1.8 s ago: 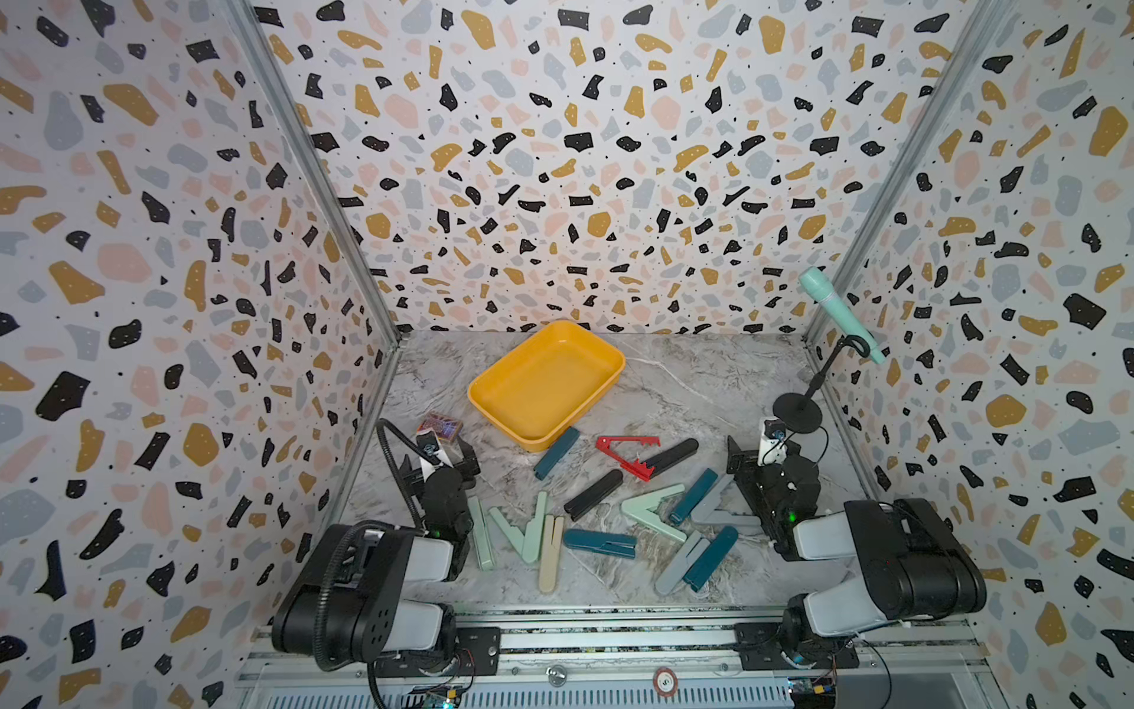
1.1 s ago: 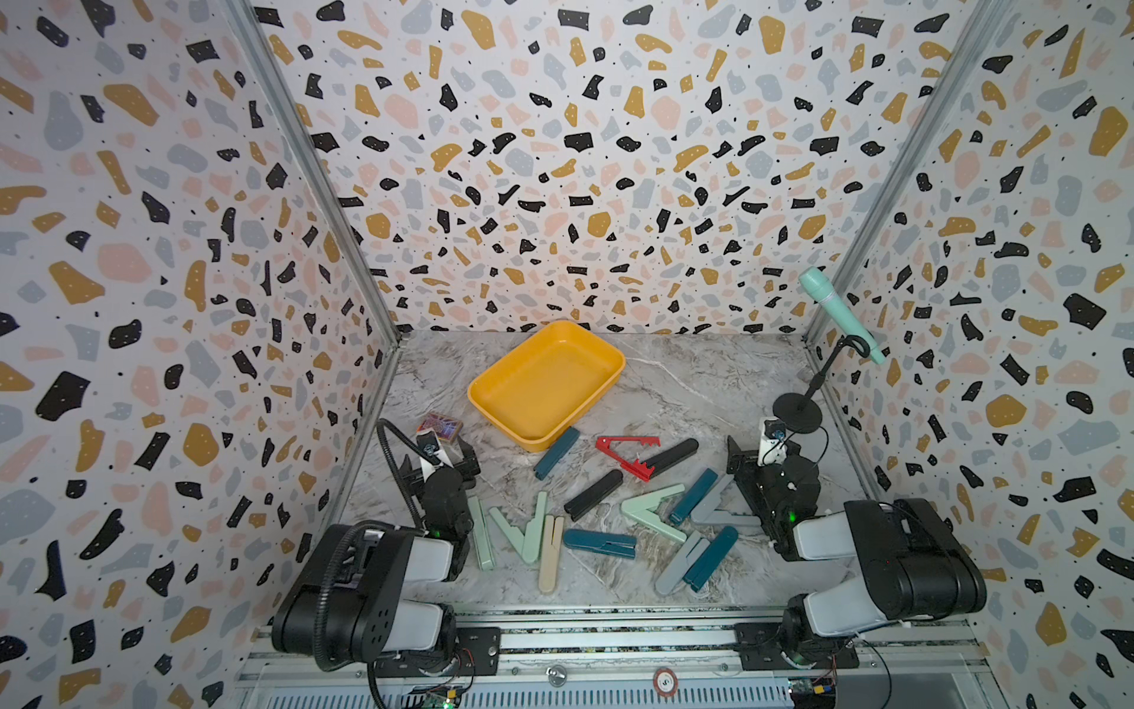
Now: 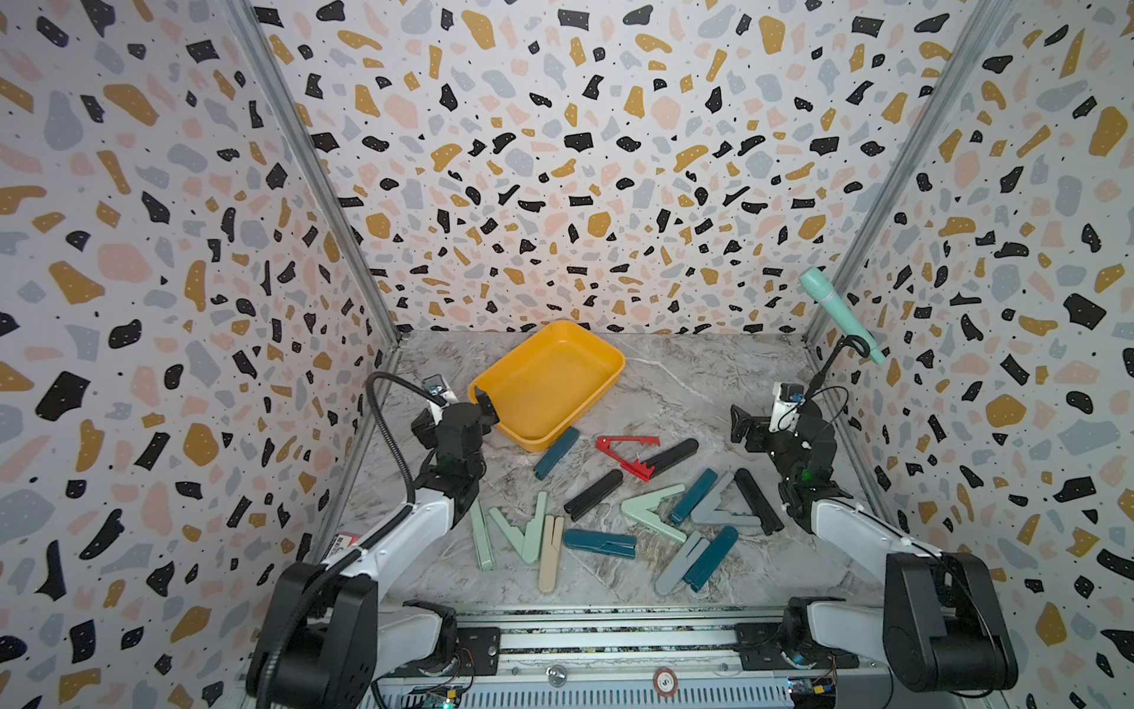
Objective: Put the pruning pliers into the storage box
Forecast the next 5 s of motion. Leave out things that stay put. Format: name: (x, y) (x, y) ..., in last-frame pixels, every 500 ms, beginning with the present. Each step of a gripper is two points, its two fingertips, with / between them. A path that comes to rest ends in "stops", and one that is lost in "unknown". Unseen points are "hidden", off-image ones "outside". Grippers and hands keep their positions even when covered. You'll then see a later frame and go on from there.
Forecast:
yellow storage box: (546, 383) (546, 383) (546, 383) (550, 380) (562, 375) (588, 383) (608, 388) (619, 392) stops
robot's left gripper: (426, 411)/(472, 391) (469, 401)/(508, 386) (478, 414)/(510, 398) (488, 417)/(514, 404) (503, 413)/(519, 406) (516, 401)/(524, 399) (537, 389)/(544, 389) (549, 390)/(556, 390) (554, 392)/(565, 393) (550, 382)/(570, 382) (549, 375)/(569, 374)
robot's right gripper: (733, 406)/(775, 407) (720, 423)/(761, 425) (729, 425)/(772, 429) (738, 424)/(780, 430) (743, 423)/(785, 431) (738, 424)/(778, 431) (731, 457)/(768, 465) (735, 474)/(766, 482) (734, 481)/(760, 488) stops

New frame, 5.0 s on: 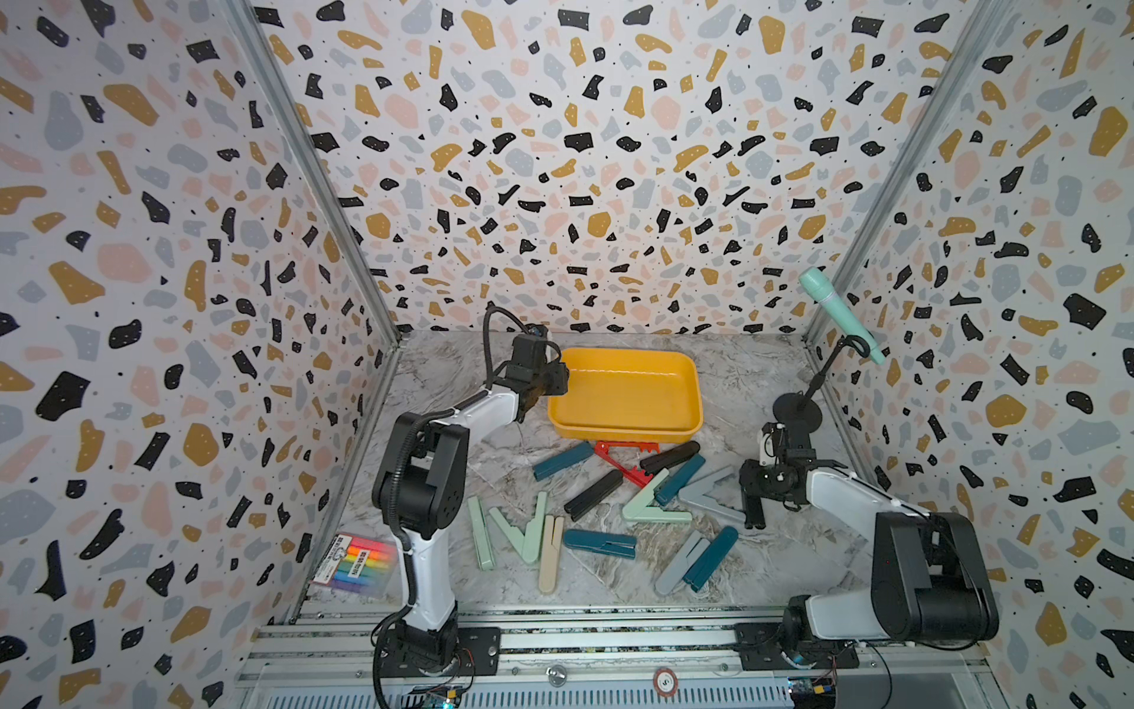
black pruning pliers: (753, 496) (757, 479) (754, 458) (740, 437) (736, 439) (739, 441) (737, 427) (721, 411) (690, 402) (666, 395) (676, 395)
robot's left gripper: (549, 375)/(569, 374) (548, 378)/(568, 377) (548, 383)/(569, 381) (549, 386)/(569, 384) (548, 389)/(568, 387) (546, 393)/(567, 391) (544, 396)/(565, 393) (542, 398)/(562, 394) (554, 399)/(574, 395) stops
robot's right gripper: (740, 480)/(756, 484) (759, 471)/(773, 475) (746, 444)/(760, 447) (724, 421)/(750, 427) (716, 432)/(753, 439) (726, 442)/(750, 445) (731, 443)/(743, 446) (700, 387)/(712, 390) (652, 393)/(663, 395) (658, 395)/(670, 396) (669, 399)/(681, 400)

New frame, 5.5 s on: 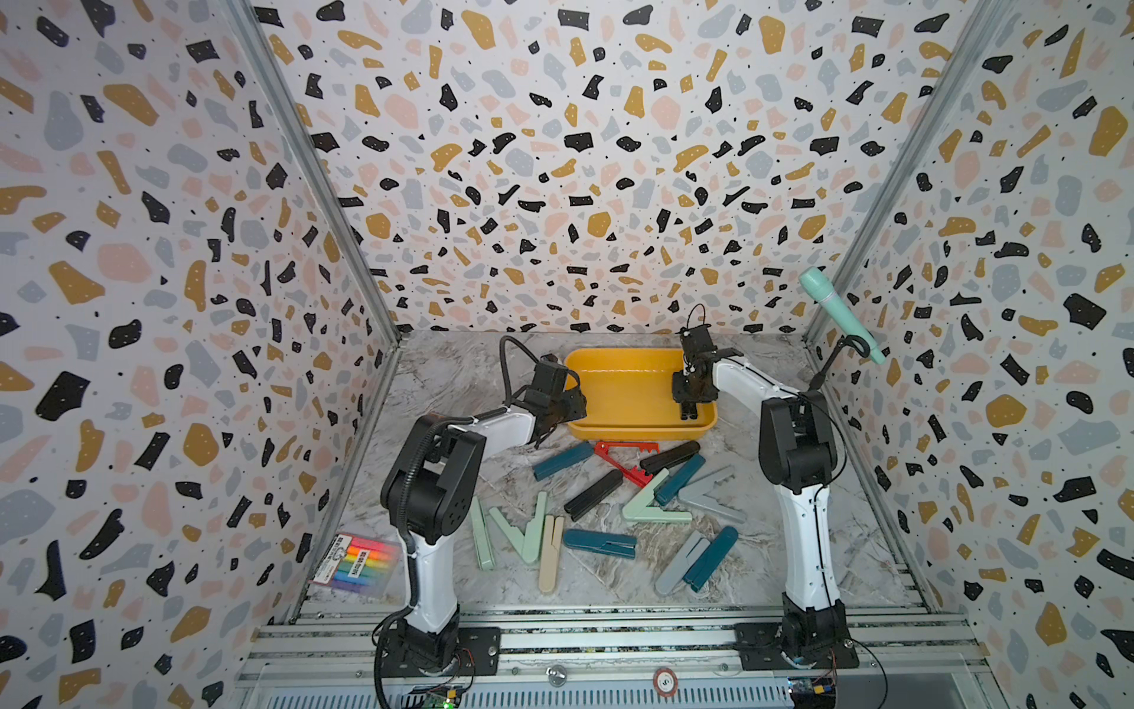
black pruning pliers: (686, 395) (686, 395) (682, 393) (684, 393) (682, 393) (672, 391) (661, 389) (658, 389) (657, 392) (655, 400) (660, 402)
robot's right gripper: (677, 396)/(692, 396) (676, 396)/(695, 396) (675, 394)/(686, 394) (673, 391)/(694, 394) (676, 393)/(687, 395) (676, 392)/(688, 394) (655, 388)/(673, 393) (640, 385)/(672, 390) (639, 391)/(673, 395) (638, 406)/(671, 407) (652, 410)/(663, 412)

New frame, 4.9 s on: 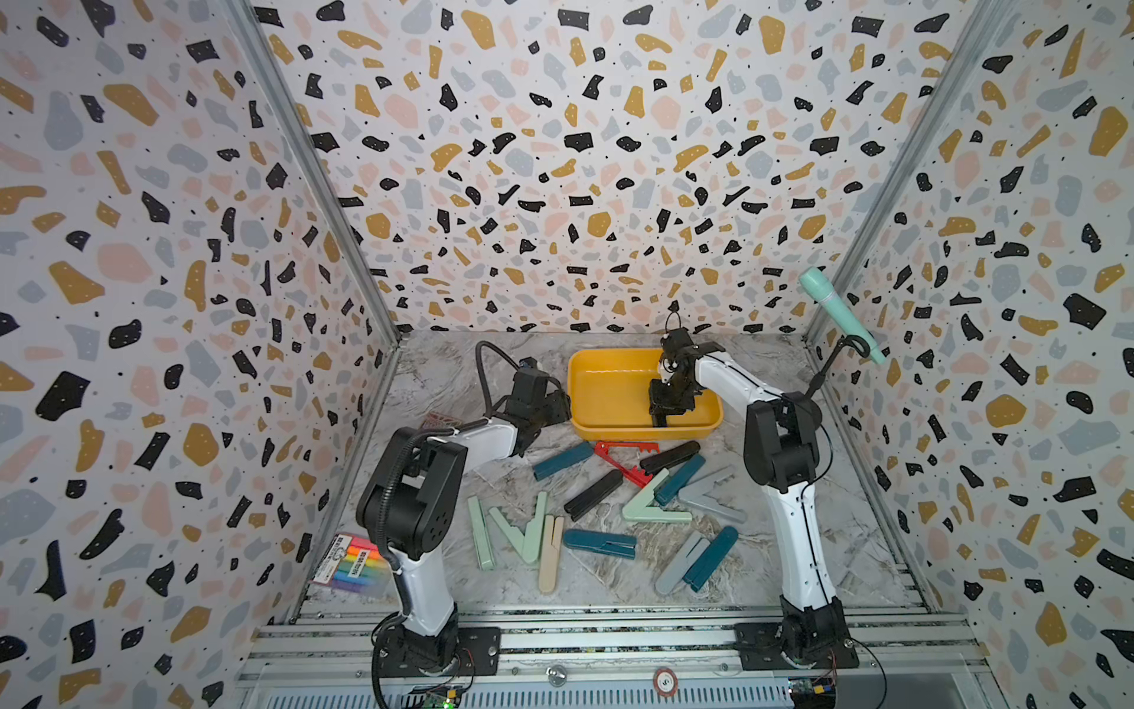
black pruning pliers: (657, 404) (670, 393) (684, 393) stops
robot's left gripper: (543, 407)/(568, 400) (544, 406)/(568, 400) (545, 407)/(569, 400) (544, 406)/(568, 399) (543, 406)/(567, 398) (542, 406)/(567, 399) (542, 405)/(566, 397) (530, 405)/(562, 395) (522, 401)/(563, 391) (517, 406)/(559, 397) (515, 408)/(557, 400)
robot's right gripper: (651, 412)/(662, 414) (662, 397)/(673, 399) (676, 396)/(692, 397) (679, 396)/(700, 397) (679, 393)/(690, 394) (681, 391)/(699, 393) (680, 380)/(700, 382) (683, 360)/(708, 359) (699, 414)/(725, 416) (670, 452)/(690, 462) (672, 470)/(691, 481)

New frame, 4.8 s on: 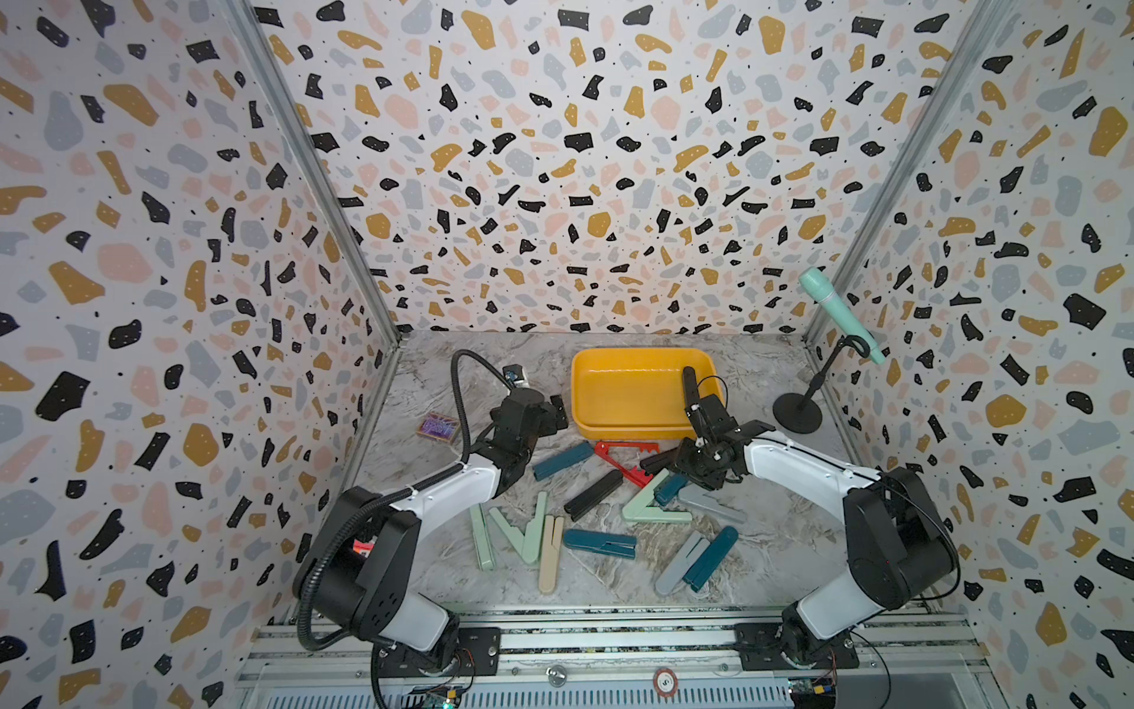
teal pruning pliers: (679, 479) (685, 480) (691, 482) (696, 482) (708, 430) (688, 394) stops
robot's right gripper: (671, 467)/(691, 477) (679, 471)/(697, 482) (686, 474)/(702, 483) (685, 476)/(696, 482) (706, 425)/(718, 432) (682, 376)/(694, 378) (663, 379)/(674, 379) (678, 382)/(689, 383) (676, 388)/(693, 388) (672, 385)/(692, 385) (677, 344)/(702, 345)

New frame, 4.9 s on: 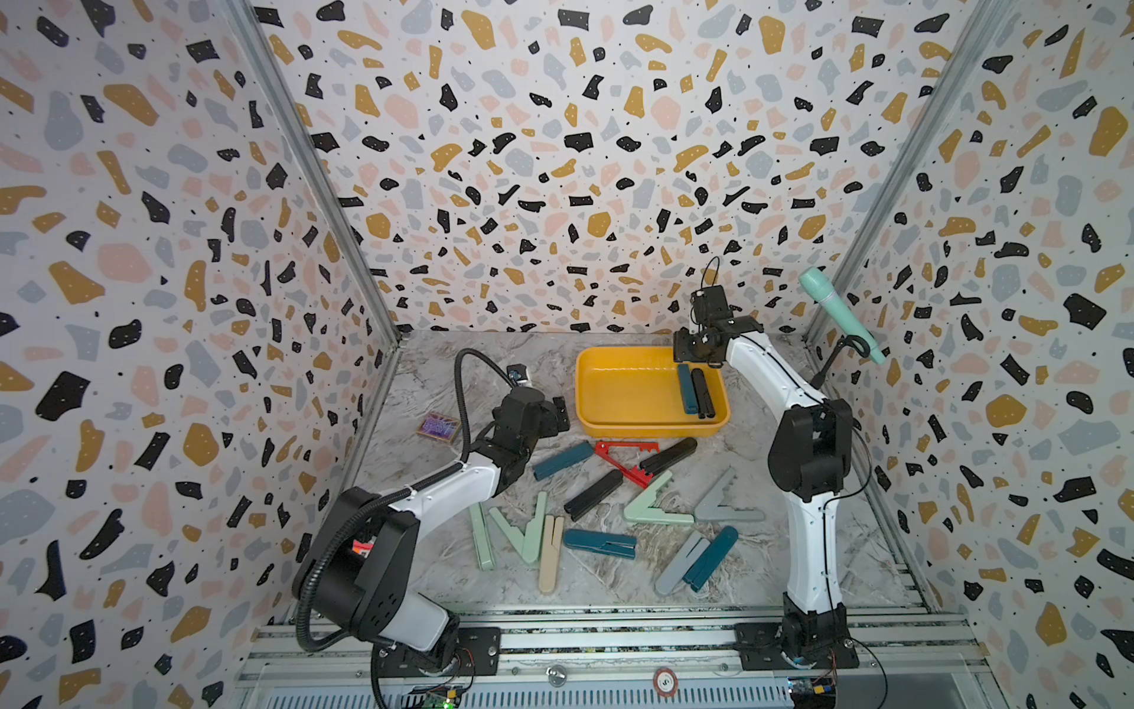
teal pruning pliers: (563, 459) (563, 459) (563, 459) (565, 460) (563, 462) (542, 454) (568, 391) (600, 380) (631, 384) (641, 389) (638, 393)
robot's left gripper: (519, 408)/(561, 401) (532, 433)/(572, 443) (545, 444)/(578, 461) (550, 453)/(574, 468) (554, 458)/(569, 468) (536, 451)/(547, 456) (552, 375)/(565, 377) (598, 375)/(611, 375) (612, 356)/(627, 355) (569, 378)/(604, 379) (557, 379)/(594, 378)
robot's right gripper: (675, 351)/(700, 351) (689, 361)/(714, 364) (702, 364)/(727, 368) (718, 373)/(743, 378) (725, 372)/(750, 378) (725, 377)/(749, 383) (724, 383)/(748, 390) (723, 385)/(747, 392) (700, 372)/(723, 378) (638, 373)/(650, 376) (632, 373)/(643, 375)

